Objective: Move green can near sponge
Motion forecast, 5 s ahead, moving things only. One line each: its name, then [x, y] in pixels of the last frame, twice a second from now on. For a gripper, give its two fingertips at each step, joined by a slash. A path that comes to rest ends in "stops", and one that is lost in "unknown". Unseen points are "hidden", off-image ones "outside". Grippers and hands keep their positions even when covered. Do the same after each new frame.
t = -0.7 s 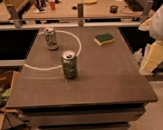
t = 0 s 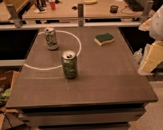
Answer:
robot gripper: [141, 73]/[139, 28] [130, 87]/[135, 48] [118, 101]/[130, 68] [117, 94]/[129, 63] [127, 88]/[138, 54] [125, 87]/[137, 52] [121, 86]/[136, 52] [101, 84]/[120, 50] [82, 81]/[105, 47] [68, 80]/[93, 46] [64, 80]/[89, 48]

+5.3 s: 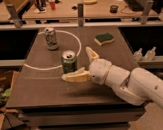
green LaCroix can: [69, 64] [69, 64] [69, 64] [76, 64] [83, 63] [93, 62] [108, 61] [115, 59] [117, 56] [115, 48] [114, 43]
robot gripper: [62, 77]/[87, 48] [58, 74]/[82, 48] [56, 71]/[77, 50] [64, 68]/[84, 51] [72, 65]/[90, 53] [83, 62]/[100, 53] [98, 59]/[114, 53] [104, 57]/[121, 52] [107, 54]/[123, 49] [106, 45]/[121, 41] [106, 40]/[121, 36]

